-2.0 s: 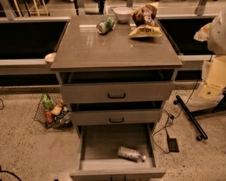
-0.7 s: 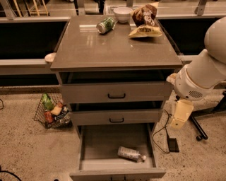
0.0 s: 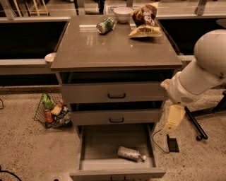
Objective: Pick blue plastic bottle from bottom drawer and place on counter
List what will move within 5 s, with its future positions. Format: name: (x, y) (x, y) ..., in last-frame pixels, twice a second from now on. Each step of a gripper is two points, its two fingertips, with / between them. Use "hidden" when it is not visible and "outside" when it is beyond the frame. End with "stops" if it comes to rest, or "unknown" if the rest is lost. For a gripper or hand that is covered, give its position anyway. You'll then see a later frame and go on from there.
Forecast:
robot gripper: (161, 84)/(166, 131) (149, 98)/(153, 141) (143, 107)/(145, 147) (139, 115)/(142, 152) (138, 119)/(141, 156) (138, 126)/(140, 160) (135, 132)/(138, 164) (136, 134)/(139, 164) (138, 136)/(140, 164) (137, 135)/(139, 163) (136, 136)/(137, 162)

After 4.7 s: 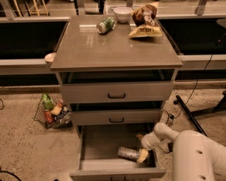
clear plastic bottle with blue-white label: (131, 154) (131, 154) (131, 154) (131, 154) (131, 152) (131, 149) (131, 146) (130, 148) (128, 148) (126, 149) (125, 149)
robot gripper: (137, 135)/(138, 162) (135, 136)/(136, 161) (133, 136)/(135, 161) (132, 140)/(133, 161) (131, 142)/(132, 159) (131, 143)/(132, 156) (132, 140)/(132, 153) (131, 141)/(132, 155) (129, 142)/(131, 156) (125, 141)/(129, 156) (125, 141)/(130, 156)

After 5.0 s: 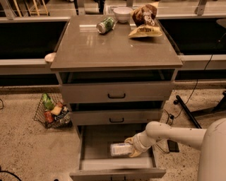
clear plastic bottle with blue-white label: (125, 149) (125, 146) (126, 144) (128, 142) (130, 138) (132, 130) (135, 122) (137, 113) (138, 100) (138, 90) (136, 74)
robot gripper: (125, 141)/(130, 156) (125, 138)/(130, 154) (125, 136)/(132, 151) (126, 133)/(134, 149) (128, 129)/(136, 145) (130, 121)/(139, 137) (133, 112)/(142, 129) (134, 102)/(145, 119) (134, 88)/(146, 106) (134, 78)/(146, 96) (132, 61)/(144, 80)

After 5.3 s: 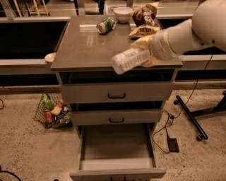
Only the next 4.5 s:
clear plastic bottle with blue-white label: (136, 58) (134, 55) (132, 52) (124, 46) (116, 40) (114, 38) (114, 39) (114, 41) (113, 40) (109, 34)
robot gripper: (131, 45)/(142, 65) (129, 42)/(140, 62) (127, 40)/(138, 59) (120, 35)/(129, 54) (114, 29)/(121, 48) (112, 29)/(119, 46) (112, 30)/(119, 48) (112, 30)/(121, 51) (113, 21)/(123, 55) (118, 16)/(127, 55)

